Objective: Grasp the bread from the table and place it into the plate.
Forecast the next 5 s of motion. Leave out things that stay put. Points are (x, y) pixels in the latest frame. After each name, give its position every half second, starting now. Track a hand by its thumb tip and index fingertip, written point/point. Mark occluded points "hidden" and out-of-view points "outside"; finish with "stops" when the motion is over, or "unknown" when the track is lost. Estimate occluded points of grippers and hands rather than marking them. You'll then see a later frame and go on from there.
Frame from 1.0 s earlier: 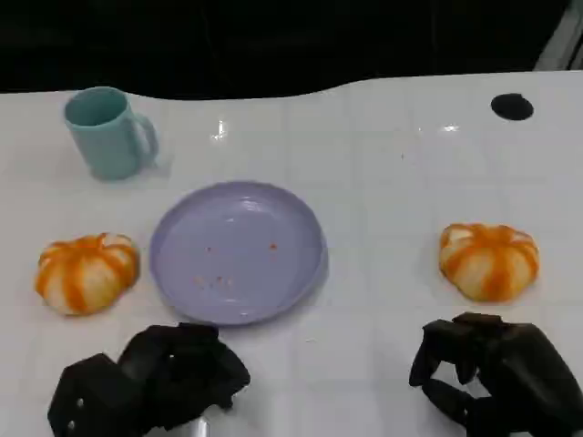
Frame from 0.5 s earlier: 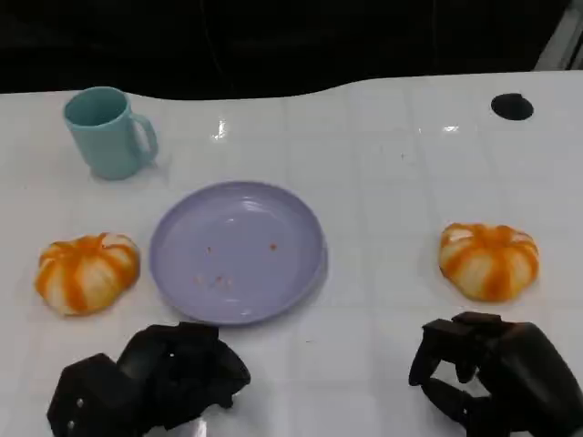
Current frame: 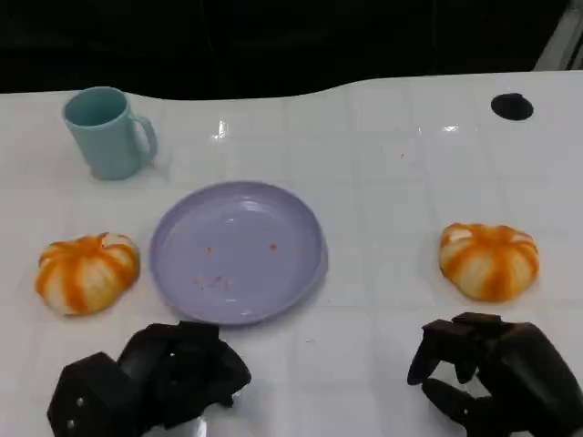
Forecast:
orange-striped bread bun: (489, 261) (489, 261) (489, 261) (489, 261) (489, 261) (489, 261) (489, 261) (487, 258) (485, 253) (447, 250) (385, 248)
right black robot hand: (424, 384)/(412, 381) (424, 355)/(397, 314) (437, 342)/(414, 245) (462, 328)/(433, 220) (471, 305)/(440, 204) (474, 303)/(439, 211) (487, 303)/(458, 225) (486, 294)/(460, 230) (482, 286)/(462, 232) (445, 285)/(426, 233) (387, 287)/(365, 232)

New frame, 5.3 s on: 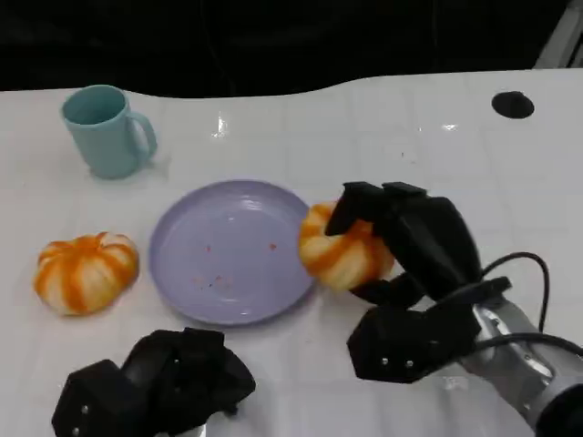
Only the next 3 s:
orange-striped bread bun: (347, 247) (293, 245) (245, 266) (228, 276) stops
left black robot hand: (231, 412)/(252, 388) (238, 413)/(259, 390) (240, 415)/(261, 391) (241, 415)/(262, 391) stops
right black robot hand: (352, 289)/(329, 232) (300, 286)/(274, 229) (269, 285)/(239, 211) (268, 291)/(236, 203) (312, 311)/(280, 213) (364, 331)/(331, 261) (409, 366)/(389, 354)

